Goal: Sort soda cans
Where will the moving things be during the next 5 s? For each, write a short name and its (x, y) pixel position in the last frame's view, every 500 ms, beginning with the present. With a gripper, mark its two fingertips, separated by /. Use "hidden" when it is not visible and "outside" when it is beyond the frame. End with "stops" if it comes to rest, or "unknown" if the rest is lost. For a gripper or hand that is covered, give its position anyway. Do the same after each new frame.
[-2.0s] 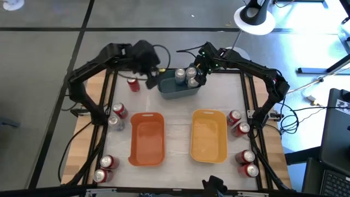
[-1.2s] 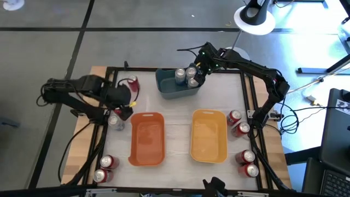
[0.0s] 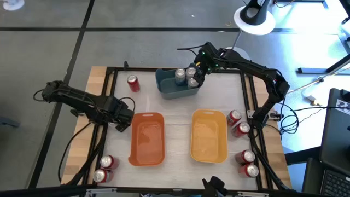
silver soda can: hidden hidden hidden hidden hidden (160, 82) (169, 77) (167, 79) stops
robot's left gripper: (111, 116)/(121, 125) (112, 118)/(121, 128) (115, 120)/(121, 128) (115, 111)/(122, 119) (129, 91)/(136, 100) (151, 76)/(157, 85) (160, 69)/(165, 77) (162, 74)/(165, 82) (163, 75)/(166, 85) (164, 72)/(168, 83) (158, 65)/(162, 76)

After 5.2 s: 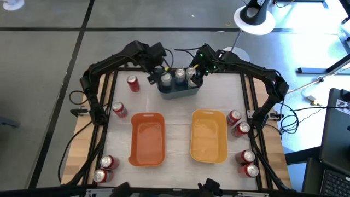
red soda can: (133, 84) (133, 84) (133, 84) (133, 84) (134, 84) (134, 84) (134, 84) (140, 80) (140, 95) (139, 110) (139, 119)
robot's left gripper: (147, 66)/(153, 76) (128, 67)/(137, 75) (127, 74)/(135, 81) (127, 77)/(136, 83) (130, 79)/(139, 85) (131, 80)/(139, 85) (131, 80)/(139, 85) (136, 74)/(143, 80) (141, 87)/(147, 95) (138, 112)/(143, 122) (135, 116)/(141, 125)
robot's right gripper: (191, 79)/(196, 70) (190, 78)/(195, 68) (189, 77)/(194, 68) (189, 77)/(194, 68) (189, 78)/(194, 68) (189, 78)/(194, 68) (190, 78)/(194, 68) (190, 81)/(194, 71) (185, 91)/(189, 81) (184, 109)/(188, 98) (184, 121)/(188, 108)

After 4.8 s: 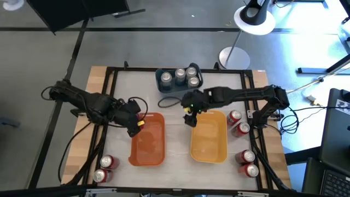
red soda can: (139, 119) hidden hidden hidden hidden hidden hidden (139, 127) stops
robot's left gripper: (134, 114)/(140, 124) (136, 118)/(142, 128) (139, 121)/(144, 130) (139, 120)/(144, 130) (138, 119)/(143, 130) (133, 116)/(139, 127) (127, 126)/(133, 137) (110, 141)/(119, 151) (100, 152)/(111, 159) (101, 155)/(112, 163) (105, 157)/(114, 165)

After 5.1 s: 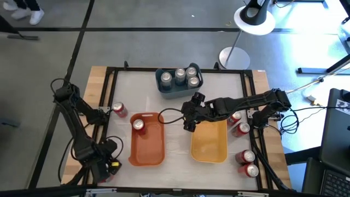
red soda can: hidden hidden hidden (129, 138) (137, 141) hidden hidden hidden hidden hidden (138, 147)
robot's left gripper: (105, 157)/(115, 165) (106, 157)/(114, 165) (105, 150)/(113, 157) (120, 133)/(127, 142) (136, 132)/(142, 142) (136, 138)/(141, 148) (137, 142)/(142, 152) (137, 142)/(142, 152) (137, 141)/(143, 154) (137, 134)/(143, 148) (137, 126)/(142, 139)
robot's right gripper: (182, 117)/(187, 104) (182, 117)/(187, 104) (182, 117)/(187, 104) (183, 117)/(187, 104) (183, 117)/(187, 104) (183, 117)/(187, 104) (182, 117)/(187, 104) (182, 117)/(186, 104) (182, 118)/(186, 105) (181, 118)/(185, 105) (190, 117)/(194, 103)

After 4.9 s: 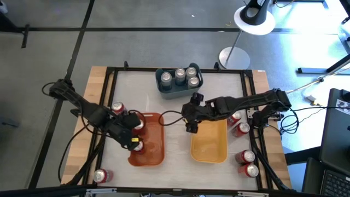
red soda can: (241, 130) (241, 130) (241, 130) (241, 130) (241, 130) (240, 130) (236, 130) (231, 126) (211, 117) (180, 119) (173, 123)
robot's left gripper: (138, 125)/(143, 139) (138, 123)/(143, 138) (138, 124)/(143, 139) (142, 126)/(146, 141) (142, 126)/(146, 140) (142, 126)/(146, 140) (142, 126)/(146, 140) (142, 126)/(147, 140) (143, 124)/(147, 139) (153, 121)/(156, 132) (160, 124)/(160, 125)
robot's right gripper: (184, 119)/(187, 106) (215, 107)/(222, 95) (231, 118)/(240, 109) (239, 127)/(248, 118) (237, 131)/(246, 123) (239, 133)/(246, 126) (235, 133)/(241, 126) (235, 127)/(240, 120) (215, 119)/(219, 110) (184, 125)/(185, 113) (174, 129)/(174, 117)

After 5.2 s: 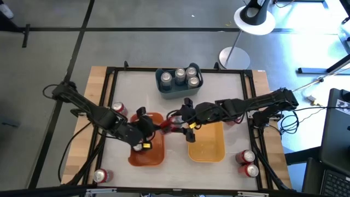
red soda can: (170, 125) (165, 125) (157, 124) (154, 124) stops
robot's left gripper: (161, 126)/(161, 127) (157, 126)/(157, 126) (145, 120)/(145, 120) (145, 121)/(145, 121) (145, 121)/(145, 121) (145, 121)/(145, 121) (146, 121)/(146, 121) (148, 118)/(148, 118) stops
robot's right gripper: (171, 129)/(171, 117) (163, 129)/(163, 116) (152, 126)/(153, 114) (151, 128)/(153, 118) (150, 131)/(152, 118) (161, 133)/(162, 119) (205, 142)/(208, 127) (237, 152)/(245, 140) (248, 157)/(259, 149) (245, 160)/(257, 152) (241, 160)/(252, 153)

